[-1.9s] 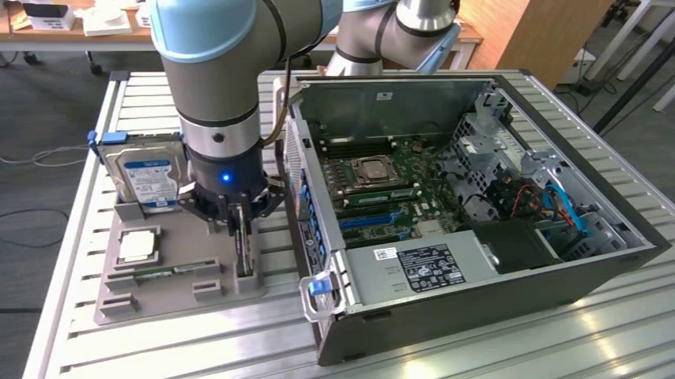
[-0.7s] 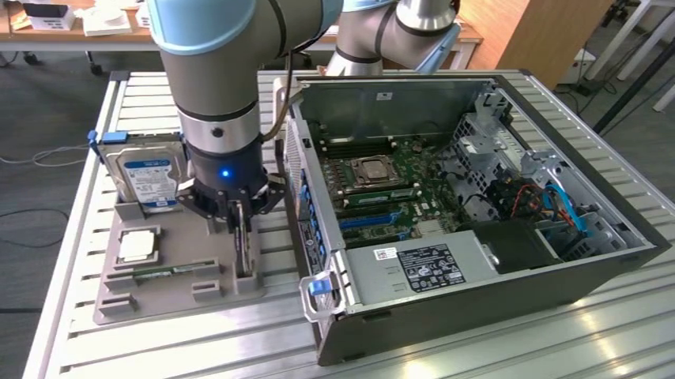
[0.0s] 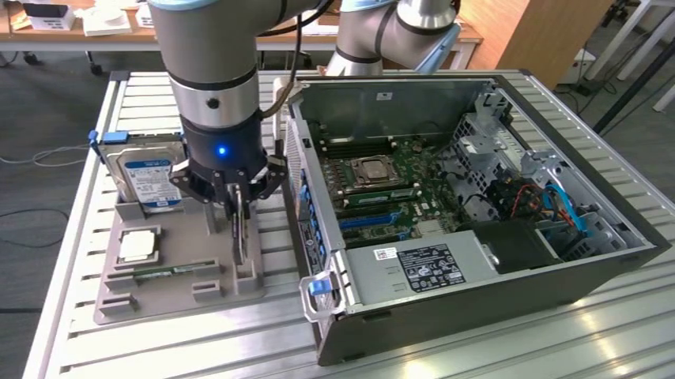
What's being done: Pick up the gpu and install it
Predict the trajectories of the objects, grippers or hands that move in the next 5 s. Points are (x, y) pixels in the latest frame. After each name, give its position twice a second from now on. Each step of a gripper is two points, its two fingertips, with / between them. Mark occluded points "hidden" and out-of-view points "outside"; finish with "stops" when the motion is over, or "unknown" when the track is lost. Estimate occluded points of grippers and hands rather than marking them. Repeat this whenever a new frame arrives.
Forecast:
graphics card: (238, 223) (238, 221) (237, 220) (237, 219) (239, 219) (239, 216) (238, 210) (236, 199) (234, 188) (233, 176) (232, 164)
black two-finger gripper: (229, 221)/(247, 219) (228, 219)/(247, 217) (228, 218)/(247, 215) (228, 217)/(247, 215) (229, 217)/(248, 215) (229, 214)/(247, 212) (228, 208)/(247, 206) (227, 197)/(245, 195) (225, 186)/(244, 184) (223, 174)/(243, 172) (221, 163)/(241, 161)

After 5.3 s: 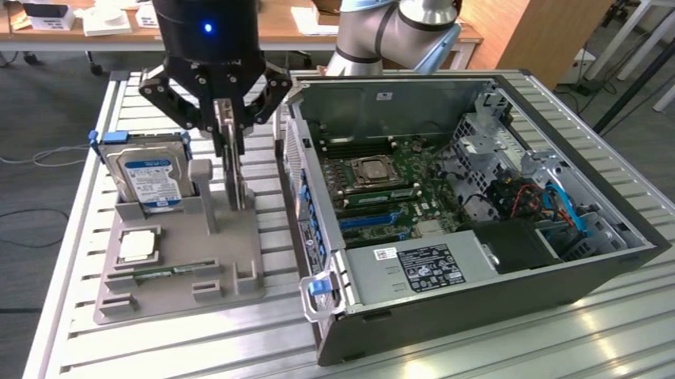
graphics card: (231, 157) (229, 144) (227, 131) (226, 120) (225, 116) (226, 115) (233, 114) (247, 113) (262, 112) (278, 112) (294, 111)
black two-finger gripper: (220, 156)/(241, 154) (218, 144)/(239, 142) (216, 132)/(238, 130) (215, 122)/(237, 120) (213, 118)/(236, 116) (215, 117)/(238, 115) (221, 117)/(244, 115) (235, 116)/(257, 114) (250, 115)/(272, 113) (266, 114)/(288, 112) (281, 113)/(303, 111)

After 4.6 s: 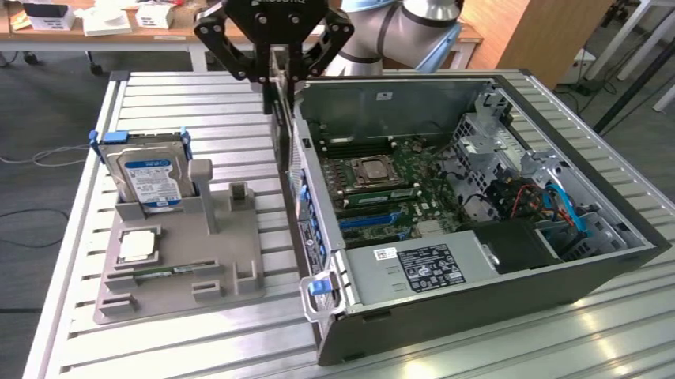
graphics card: (282, 112) (297, 111) (313, 111) (328, 111) (342, 110) (355, 109) (368, 109) (378, 109) (389, 109) (399, 109) (409, 108)
black two-finger gripper: (269, 114)/(291, 112) (284, 113)/(306, 111) (300, 112)/(321, 110) (315, 112)/(336, 109) (330, 111)/(351, 109) (344, 111)/(364, 108) (358, 110)/(377, 107) (369, 110)/(388, 107) (381, 109)/(399, 106) (392, 109)/(410, 105) (404, 109)/(421, 104)

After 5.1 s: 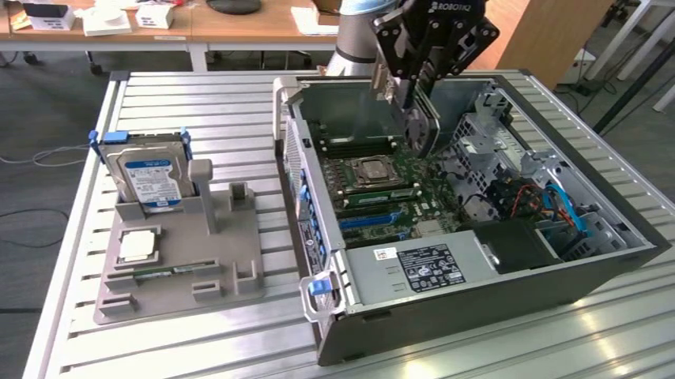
graphics card: (411, 108) (413, 108) (415, 108) (416, 108) (418, 108) (419, 108) (421, 108) (422, 108) stops
black two-finger gripper: (406, 108)/(423, 104) (408, 108)/(425, 104) (410, 108)/(426, 104) (411, 108)/(427, 104) (414, 108)/(429, 104) (415, 108)/(430, 104) (417, 108)/(431, 103) (419, 108)/(432, 103) stops

